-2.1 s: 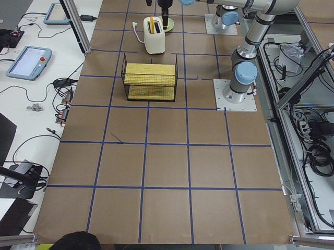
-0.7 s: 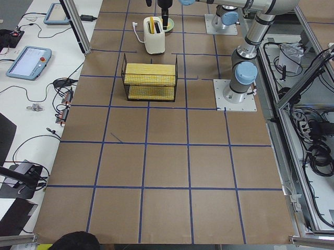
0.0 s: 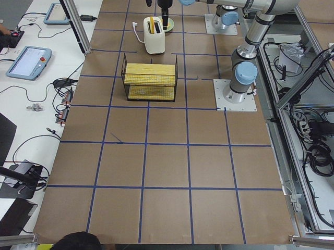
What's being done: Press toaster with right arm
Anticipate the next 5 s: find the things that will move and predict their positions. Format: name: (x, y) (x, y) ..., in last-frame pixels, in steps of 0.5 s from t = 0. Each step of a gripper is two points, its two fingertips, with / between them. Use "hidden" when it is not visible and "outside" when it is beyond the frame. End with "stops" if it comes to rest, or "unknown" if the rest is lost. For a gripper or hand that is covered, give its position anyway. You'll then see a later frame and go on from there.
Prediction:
left gripper: (148, 6)/(150, 6) (148, 6)/(150, 6) (148, 6)/(150, 6) (148, 6)/(150, 6) (148, 6)/(150, 6) (148, 6)/(150, 6) (148, 11)/(150, 11) (149, 15)/(150, 15) (149, 18)/(151, 18) (149, 22)/(151, 22) (149, 23)/(151, 23)

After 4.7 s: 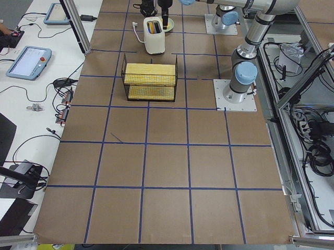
left gripper: (149, 23)/(151, 23) (149, 23)/(151, 23) (149, 23)/(151, 23) (149, 17)/(150, 17) (148, 10)/(150, 10) (148, 7)/(149, 7) stops

